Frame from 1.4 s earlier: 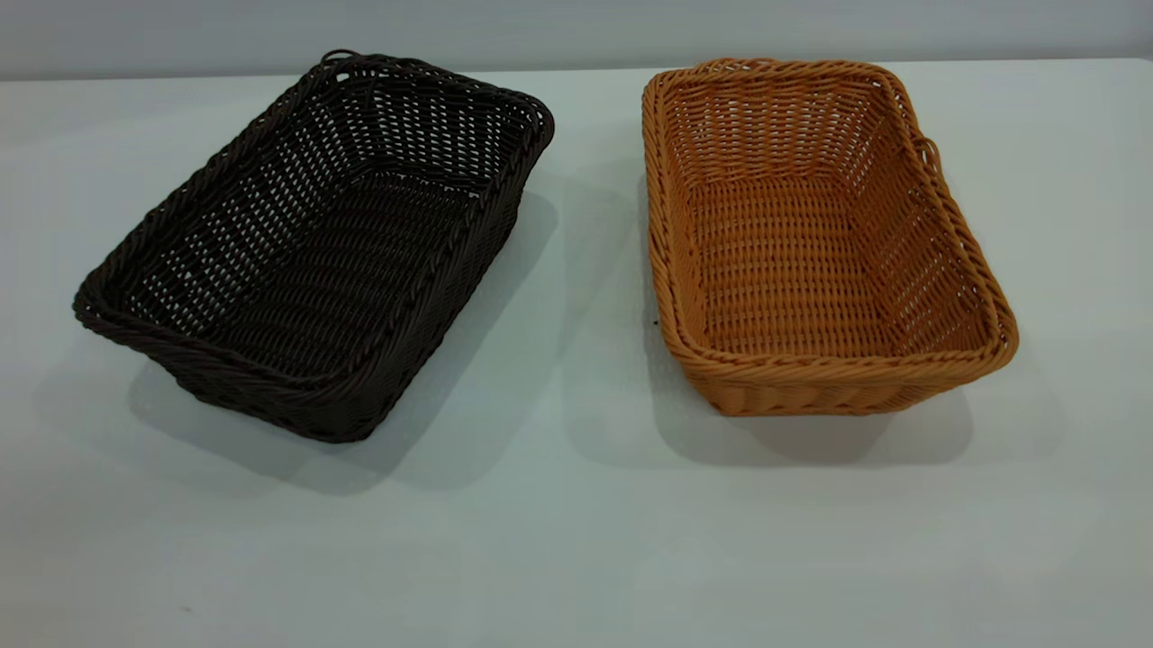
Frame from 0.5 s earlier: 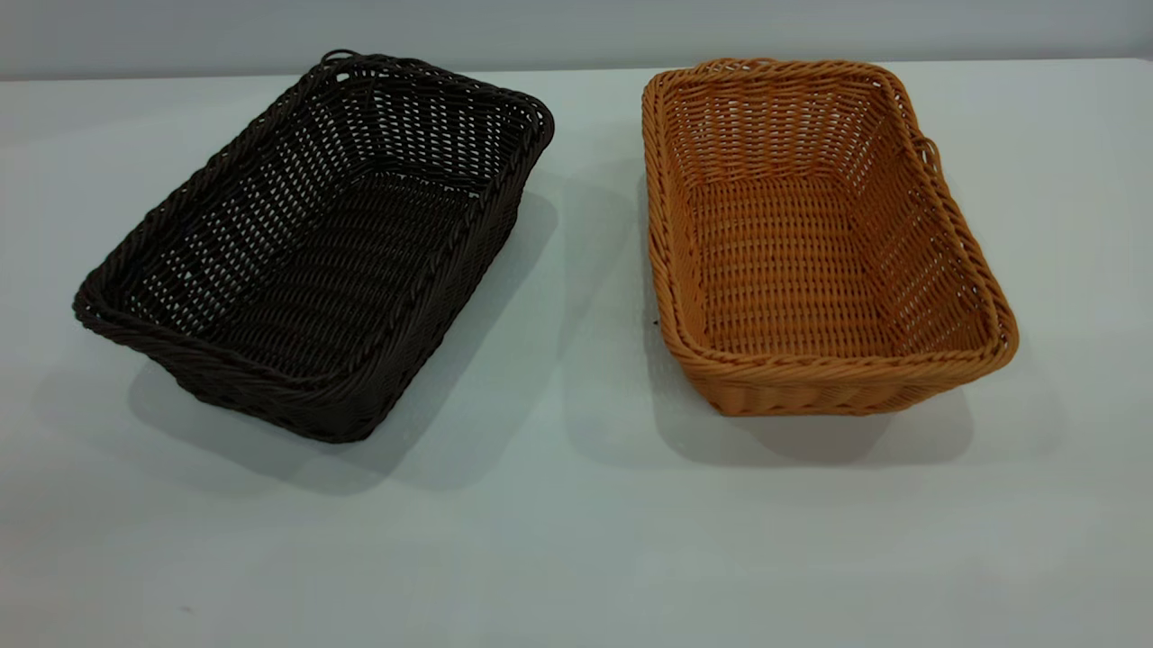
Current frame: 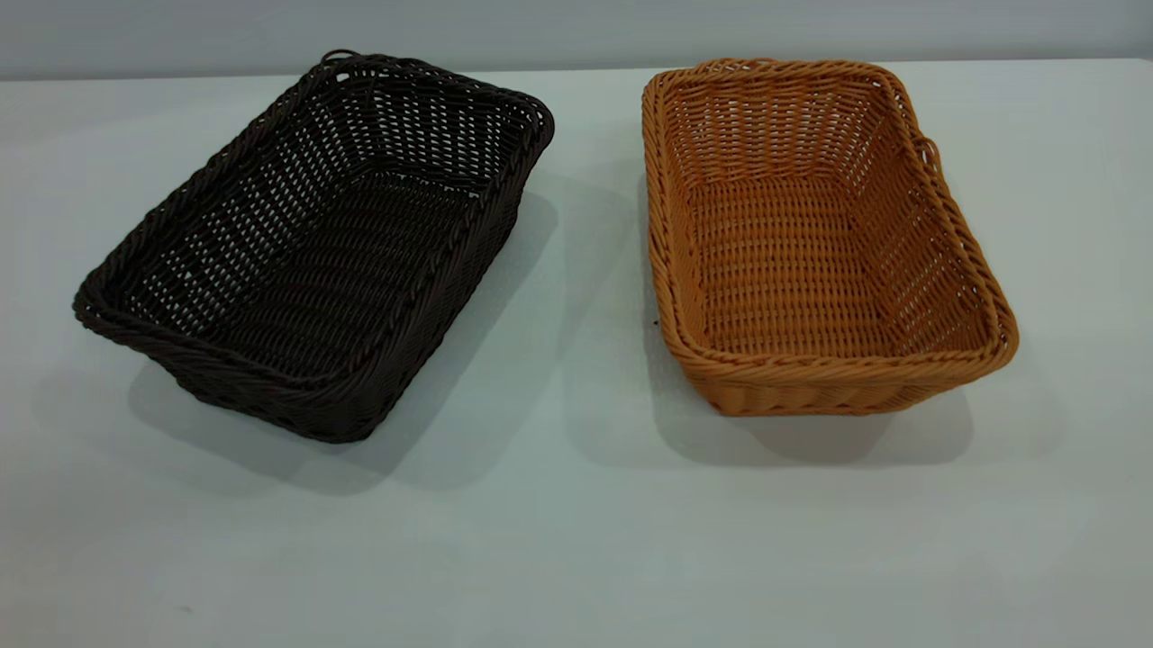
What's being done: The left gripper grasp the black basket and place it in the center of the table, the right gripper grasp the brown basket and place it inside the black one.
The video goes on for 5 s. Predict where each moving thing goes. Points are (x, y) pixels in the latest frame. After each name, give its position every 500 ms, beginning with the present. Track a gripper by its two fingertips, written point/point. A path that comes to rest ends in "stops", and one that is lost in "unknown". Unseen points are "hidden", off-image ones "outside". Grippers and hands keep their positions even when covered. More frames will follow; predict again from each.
black wicker basket: (319, 247) (319, 247) (319, 247) (319, 247) (319, 247) (319, 247) (328, 236) (329, 214) (322, 181) stops
robot's left gripper: outside outside outside outside outside (174, 148)/(231, 164) (260, 217)/(281, 223) (269, 182)/(277, 185) (267, 122)/(275, 126) stops
robot's right gripper: outside outside outside outside outside outside outside (1012, 189)/(1099, 256) (823, 303)/(889, 377) (830, 364)/(888, 434) (875, 364)/(904, 402)

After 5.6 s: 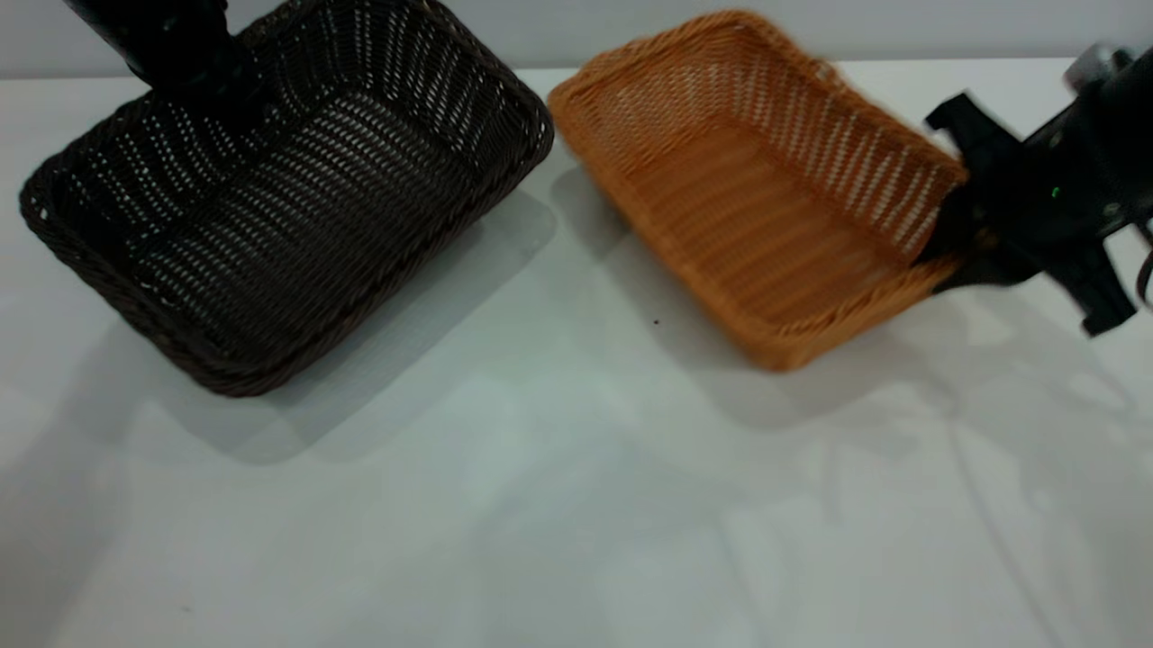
black wicker basket: (286, 187) (344, 226) (470, 287) (506, 315) (508, 326) (506, 327) (487, 334) (468, 341) (453, 344) stops
brown wicker basket: (762, 189) (871, 43) (935, 36) (935, 32) (931, 30) (893, 28) (737, 109) (582, 189) (474, 224) (419, 234) (431, 280)
robot's left gripper: (249, 121)/(256, 126) (359, 132)/(361, 141) (519, 193)/(518, 203) (549, 210)/(548, 233) (547, 142)/(556, 201) (272, 18)/(316, 55) outside/(200, 2) outside outside outside outside/(196, 5)
robot's right gripper: (924, 268)/(931, 277) (1010, 105)/(1015, 115) (1080, 103)/(1085, 112) (1070, 99)/(1074, 109) (1065, 98)/(1069, 108) (1038, 77)/(1041, 88) (898, 140)/(906, 149) (802, 191)/(813, 197) (760, 175)/(771, 181) (695, 182)/(706, 187) (684, 230)/(695, 235)

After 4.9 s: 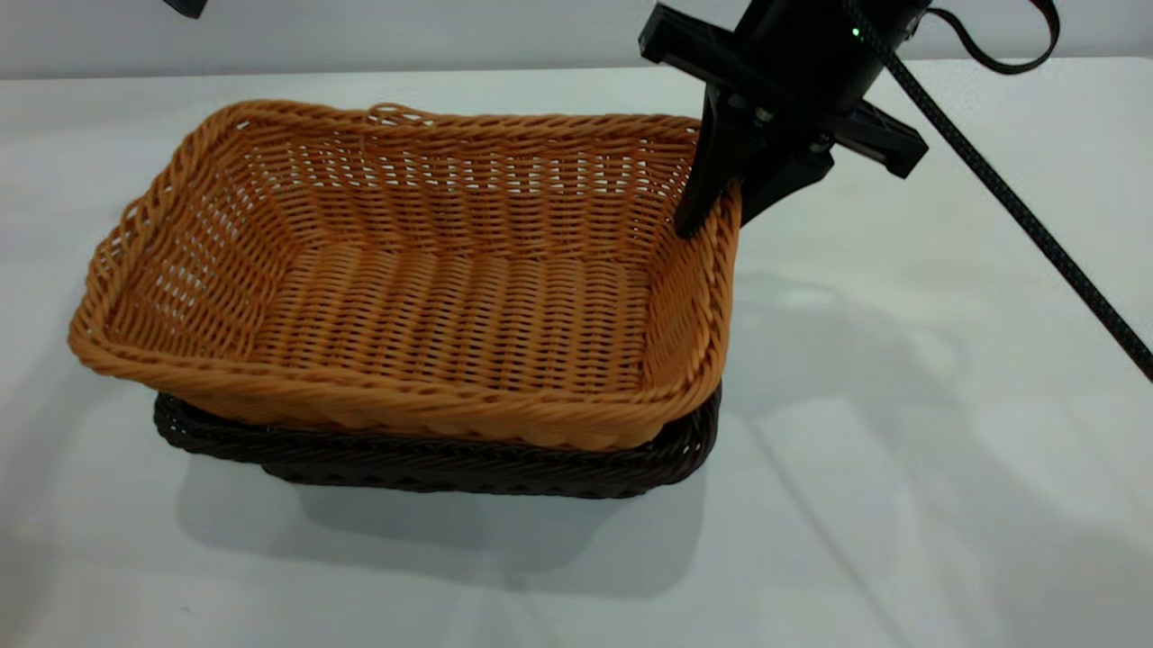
black wicker basket: (443, 344) (478, 340) (539, 329) (550, 324) stops
brown wicker basket: (422, 279) (484, 282) (545, 275) stops
robot's left gripper: outside/(196, 5) outside/(196, 5) outside/(196, 5) (135, 1)/(195, 18) outside outside outside outside outside outside outside
robot's right gripper: (684, 229)/(695, 234) (735, 239)/(745, 242) (798, 225)/(809, 227) (784, 220)/(835, 227) (804, 46)/(892, 48) outside outside stops

